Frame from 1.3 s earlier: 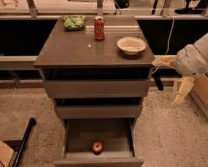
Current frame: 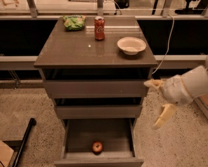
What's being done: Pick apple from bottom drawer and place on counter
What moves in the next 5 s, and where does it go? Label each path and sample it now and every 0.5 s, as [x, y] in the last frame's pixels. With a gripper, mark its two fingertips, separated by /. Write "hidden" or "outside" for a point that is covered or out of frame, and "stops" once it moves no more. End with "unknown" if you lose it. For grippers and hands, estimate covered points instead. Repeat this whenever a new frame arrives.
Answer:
white gripper with yellow fingers: [144, 83]/[154, 128] [139, 91]/[145, 133] [138, 95]/[141, 136] [131, 100]/[130, 139] [124, 104]/[122, 140] [119, 109]/[115, 142] [117, 112]/[113, 144] [114, 114]/[110, 145] [108, 118]/[105, 146] [106, 124]/[103, 150] [104, 128]/[100, 153]

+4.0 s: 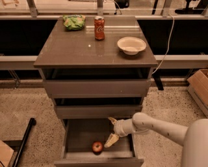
red apple: [97, 147] [97, 147] [97, 147] [97, 147] [97, 147] [97, 147] [97, 147] [97, 146] [97, 146] [98, 144] [103, 137]
white gripper with yellow fingers: [108, 118]/[105, 146] [106, 124]/[103, 150] [104, 128]/[100, 153] [101, 131]/[96, 155] [99, 134]/[93, 157] [102, 134]/[94, 156] [102, 136]/[94, 155] [100, 138]/[93, 152] [98, 139]/[92, 150] [98, 137]/[93, 148] [102, 130]/[99, 143]

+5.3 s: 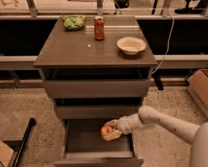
red apple: [106, 132] [103, 122] [99, 111] [98, 101] [100, 91] [101, 74] [99, 59] [95, 49] [93, 43] [91, 42] [89, 41]
white gripper with yellow fingers: [105, 125]/[104, 139] [101, 113]/[100, 130] [97, 102]/[97, 121] [95, 92]/[95, 111] [97, 82]/[98, 100] [96, 65]/[99, 84] [95, 50]/[98, 69] [93, 40]/[92, 58] [91, 34]/[87, 51] [90, 34]/[85, 48] [89, 34]/[84, 47]

